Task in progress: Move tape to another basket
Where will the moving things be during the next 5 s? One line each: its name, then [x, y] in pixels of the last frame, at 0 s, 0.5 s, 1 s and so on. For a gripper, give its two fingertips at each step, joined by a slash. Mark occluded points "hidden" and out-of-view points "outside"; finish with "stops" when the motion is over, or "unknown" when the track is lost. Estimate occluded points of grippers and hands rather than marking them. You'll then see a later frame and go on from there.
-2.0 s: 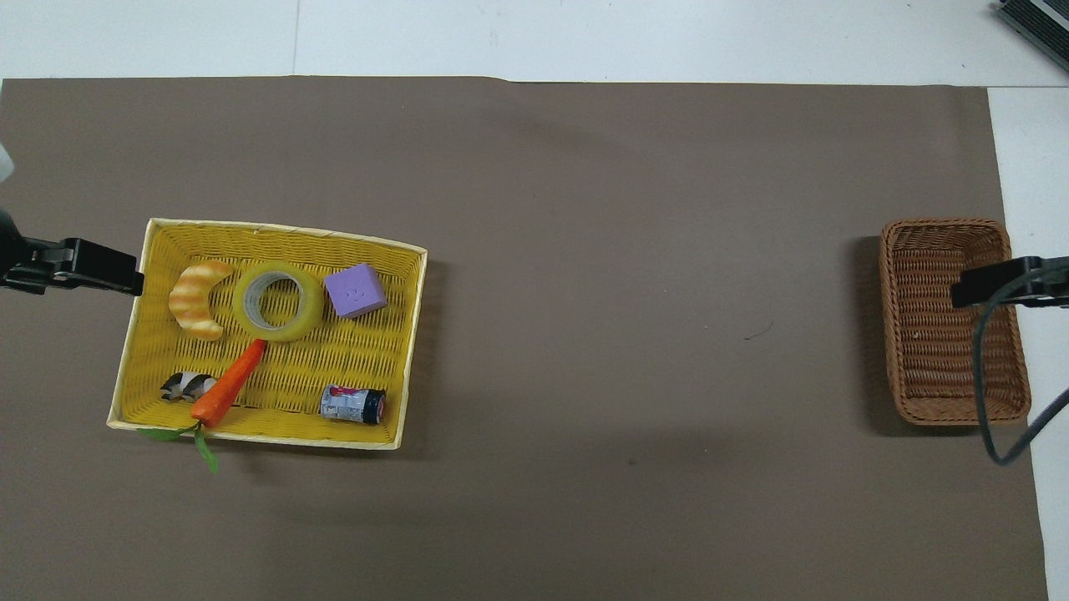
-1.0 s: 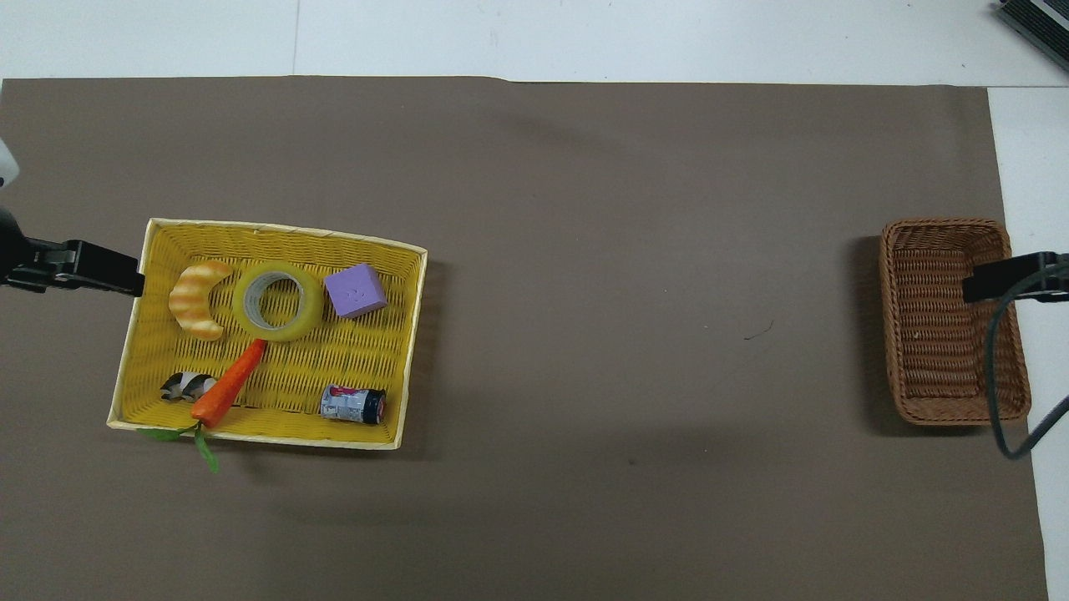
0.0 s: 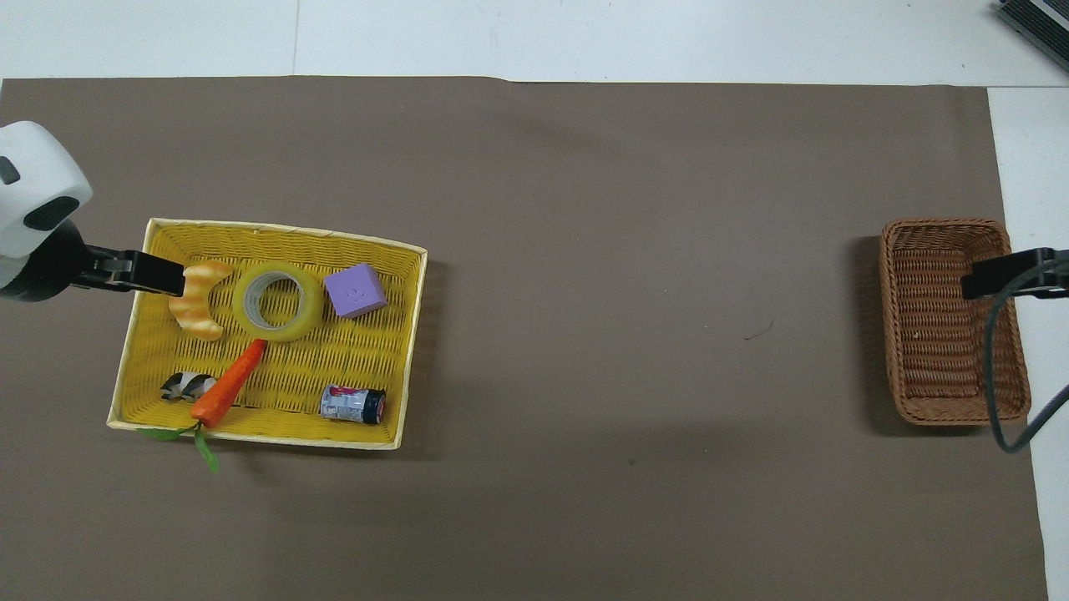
yellow tape roll: [279, 300] [279, 300] [279, 300] [279, 300] [288, 311] [285, 316] [272, 298] [327, 306] [420, 327] [514, 339] [585, 346]
robot's left gripper: [173, 284]/[86, 277] [204, 289]/[124, 282] [244, 301]/[175, 293] [276, 306]/[223, 300] [278, 322]/[247, 319] [270, 321]/[256, 320] [251, 297]/[237, 296] [295, 307]/[279, 307] [391, 332]/[374, 334] [492, 348]/[475, 352] [568, 359]/[551, 363]
robot's right gripper: outside/[970, 287] outside/[970, 287] outside/[970, 287] outside/[971, 287] outside/[969, 288] outside/[969, 289] outside/[972, 290] [1014, 285]/[918, 290] [852, 266]/[772, 268] [718, 294]/[649, 292] [685, 313]/[624, 320]

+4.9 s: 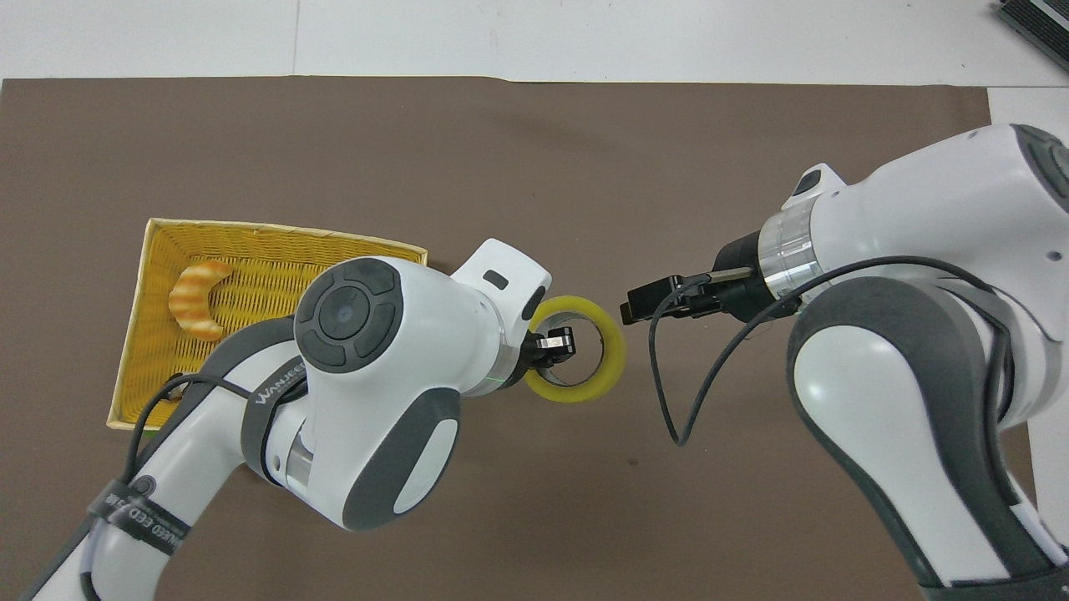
yellow tape roll: [571, 349] [620, 340] [646, 339] [650, 339] [774, 321] [910, 311] [975, 312] [963, 318] [947, 325] stops
robot's left gripper: [546, 355]/[530, 358] [598, 345]/[582, 349] [619, 337]/[597, 343] [614, 303]/[545, 333] [514, 284]/[448, 318] [345, 250]/[277, 273] [183, 262]/[100, 269] [120, 274]/[28, 276] [120, 274]/[28, 276] [129, 275]/[37, 276] [113, 273]/[20, 275]
robot's right gripper: [690, 308]/[628, 314] [686, 319]/[629, 334] [675, 328]/[648, 335] [664, 335]/[662, 336] [764, 317]/[764, 317] [922, 317]/[922, 317] [980, 315]/[980, 314] [967, 320]/[967, 320] [955, 330]/[947, 328] [1002, 305]/[966, 298] [1043, 238]/[989, 247]

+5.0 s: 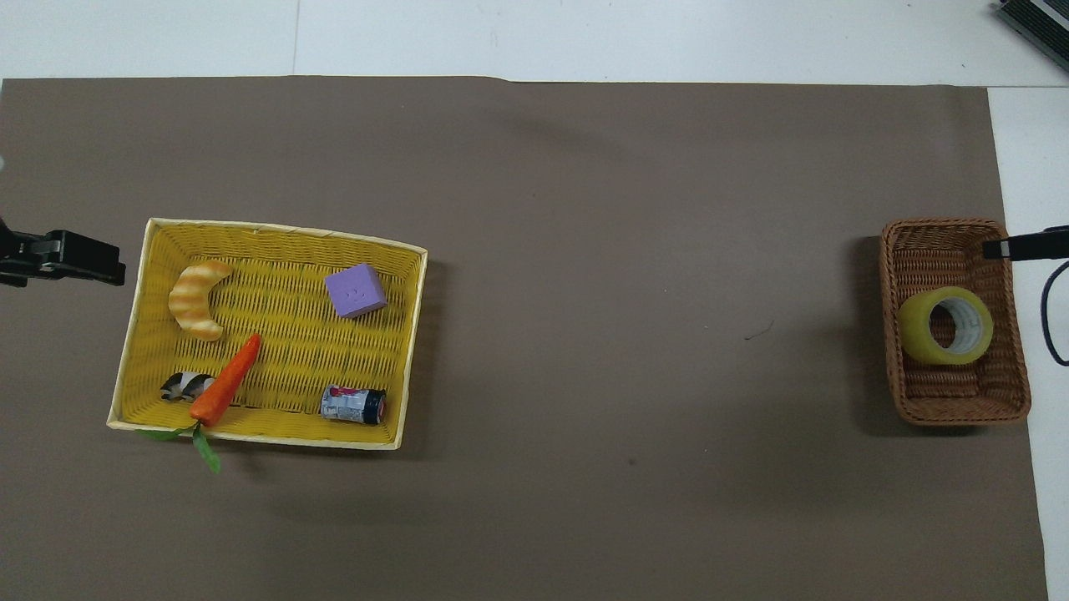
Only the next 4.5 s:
robot's right gripper: [1043, 238]/[989, 247] [1029, 206]/[954, 210] [950, 236]/[864, 228] [953, 279]/[854, 265] [1018, 305]/[923, 282] [1032, 314]/[936, 298] [1052, 312]/[951, 300] [1054, 313]/[953, 304] [1063, 313]/[961, 307] [1067, 313]/[966, 307]

